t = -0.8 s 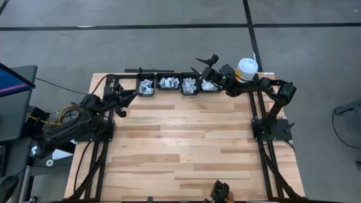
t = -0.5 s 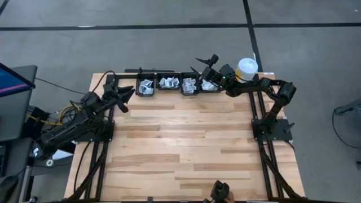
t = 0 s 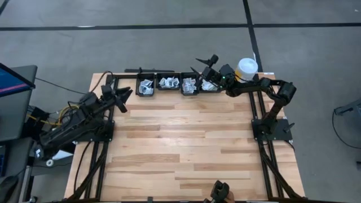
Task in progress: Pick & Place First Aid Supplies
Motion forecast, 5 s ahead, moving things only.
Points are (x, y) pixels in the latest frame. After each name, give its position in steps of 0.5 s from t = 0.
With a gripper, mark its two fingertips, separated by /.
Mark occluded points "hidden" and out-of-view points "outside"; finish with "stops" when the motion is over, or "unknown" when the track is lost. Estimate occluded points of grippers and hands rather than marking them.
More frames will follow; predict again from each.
robot's left gripper: (131, 88)/(133, 90) (138, 97)/(139, 100) (141, 107)/(142, 110) (141, 107)/(142, 110) (141, 108)/(143, 111) (143, 110)/(144, 113) (143, 113)/(144, 116) stops
robot's right gripper: (191, 66)/(196, 58) (192, 65)/(197, 58) (188, 77)/(193, 70) (204, 98)/(207, 89) (225, 119)/(223, 110) (232, 128)/(229, 119) (227, 129)/(225, 120) stops

